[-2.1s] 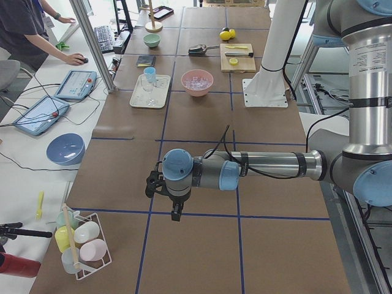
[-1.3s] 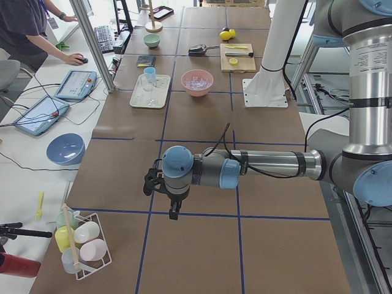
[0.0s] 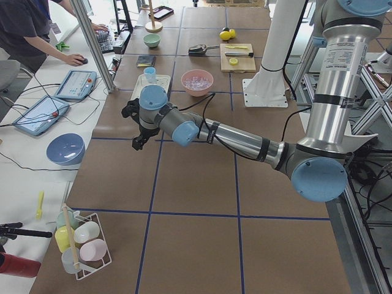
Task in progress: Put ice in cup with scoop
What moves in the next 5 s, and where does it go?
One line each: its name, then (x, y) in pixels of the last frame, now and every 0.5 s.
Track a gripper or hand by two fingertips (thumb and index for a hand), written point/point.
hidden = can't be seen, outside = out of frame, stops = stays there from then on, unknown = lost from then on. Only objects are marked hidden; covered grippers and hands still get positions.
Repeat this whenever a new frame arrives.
hand on the right: (102, 30)/(108, 30) (103, 30)/(109, 30) (103, 31)/(109, 31) (103, 31)/(109, 30) (103, 31)/(109, 30) (103, 31)/(109, 30) (103, 31)/(109, 30) (102, 31)/(109, 30) (102, 31)/(108, 30) (90, 32)/(97, 32) (79, 34)/(85, 34)
robot's left gripper: (141, 147)/(156, 133) (156, 124)/(172, 117) (172, 104)/(188, 102) (187, 103)/(202, 101) (189, 101)/(203, 101) stops
robot's right gripper: (198, 6)/(196, 1) (197, 7)/(195, 3) (197, 7)/(195, 2) (198, 14)/(197, 10) (202, 23)/(202, 18) (209, 38)/(210, 33) (214, 47)/(215, 41) (216, 50)/(216, 44) (217, 49)/(217, 47) (217, 48)/(217, 46) (216, 44)/(215, 42)

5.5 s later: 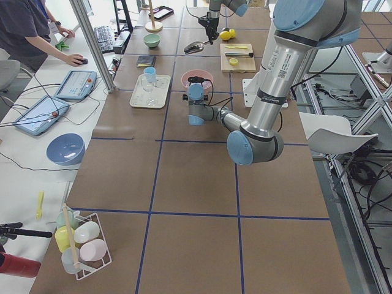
metal scoop: (197, 47) (196, 49) (197, 52) (199, 55) (201, 60) (203, 62) (204, 65) (204, 68) (203, 72) stops
green-handled tool: (62, 43) (66, 29) (57, 28) (40, 37) (36, 41) hidden hidden hidden hidden hidden hidden
hand on the left: (80, 57)/(85, 59) (57, 58)/(59, 62) (40, 63)/(40, 67) (28, 70)/(26, 75) (26, 70)/(24, 75) (37, 53)/(35, 58) (50, 32)/(50, 37) outside outside outside outside
hand on the right: (68, 36)/(75, 36) (64, 25)/(69, 24) outside outside outside outside outside outside outside outside outside
robot's right gripper: (213, 43)/(211, 42) (212, 44)/(210, 42) (214, 39)/(212, 37) (214, 41)/(212, 39) (214, 44)/(211, 42) (216, 46)/(213, 45) (218, 45)/(215, 43) (218, 50)/(215, 49) (216, 58)/(213, 57) (213, 64)/(211, 62) (213, 65)/(210, 64)

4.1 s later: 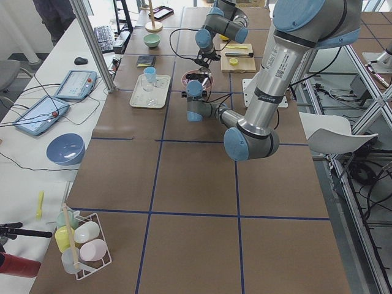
metal scoop: (203, 73) (203, 73) (203, 73) (202, 73) (197, 67) (191, 60) (184, 54) (173, 50) (166, 48) (163, 51) (162, 51)
robot's right gripper: (215, 59)/(213, 58) (213, 64)/(210, 63) (213, 64)/(210, 63) (212, 64)/(209, 63) (210, 60)/(208, 59) (209, 55)/(207, 53) (203, 47)/(201, 45) (194, 43)/(193, 41) (186, 45)/(185, 43) (183, 45)/(181, 43) (181, 44)/(179, 42)

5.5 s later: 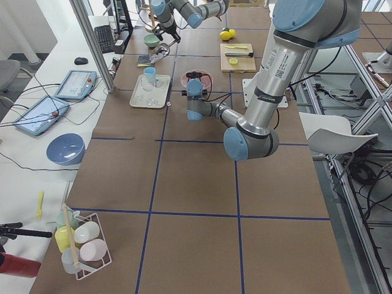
metal scoop: (161, 51) (161, 50) (161, 49) (162, 48) (162, 46) (163, 41) (167, 36) (179, 29) (188, 31) (195, 39) (198, 46)
hand on the left: outside outside outside outside outside outside outside (47, 5)/(45, 9) (29, 13)/(26, 16) (9, 19)/(6, 23) (7, 15)/(3, 18)
hand on the right: outside outside outside outside outside outside outside (87, 14)/(90, 17) (77, 15)/(83, 18) (67, 17)/(75, 20) (66, 19)/(75, 22)
robot's right gripper: (180, 41)/(179, 39) (179, 40)/(177, 38) (179, 37)/(177, 35) (179, 33)/(177, 32) (179, 33)/(177, 31) (178, 33)/(176, 31) (190, 28)/(189, 26) (201, 25)/(200, 23) (208, 31)/(208, 29) (212, 41)/(212, 40) (215, 47)/(215, 46)

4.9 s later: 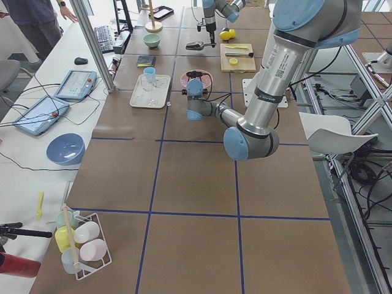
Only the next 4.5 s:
green-handled tool: hidden hidden hidden (27, 5) (33, 6) (39, 10) (43, 27) (33, 47) (22, 57) (15, 55)
hand on the left: (6, 14)/(2, 17) (9, 18)/(7, 22) (12, 21)/(11, 25) (17, 7)/(17, 12) (22, 3)/(20, 6) (27, 2)/(24, 6) (31, 14)/(31, 18) (26, 29)/(25, 34) (20, 38)/(19, 44) (17, 37)/(16, 43)
hand on the right: (66, 18)/(75, 22) (69, 19)/(75, 22) (72, 20)/(76, 22) stops
robot's left gripper: (188, 93)/(201, 93) (188, 93)/(201, 93) (188, 93)/(201, 93) (187, 94)/(201, 94) (176, 99)/(191, 99) (150, 121)/(166, 119) (128, 152)/(145, 143) (128, 186)/(140, 168) (159, 212)/(164, 189) (164, 212)/(169, 190)
robot's right gripper: (215, 46)/(215, 45) (216, 49)/(216, 48) (213, 48)/(213, 43) (202, 37)/(201, 31) (196, 17)/(193, 11) (202, 5)/outside (204, 3)/outside stops

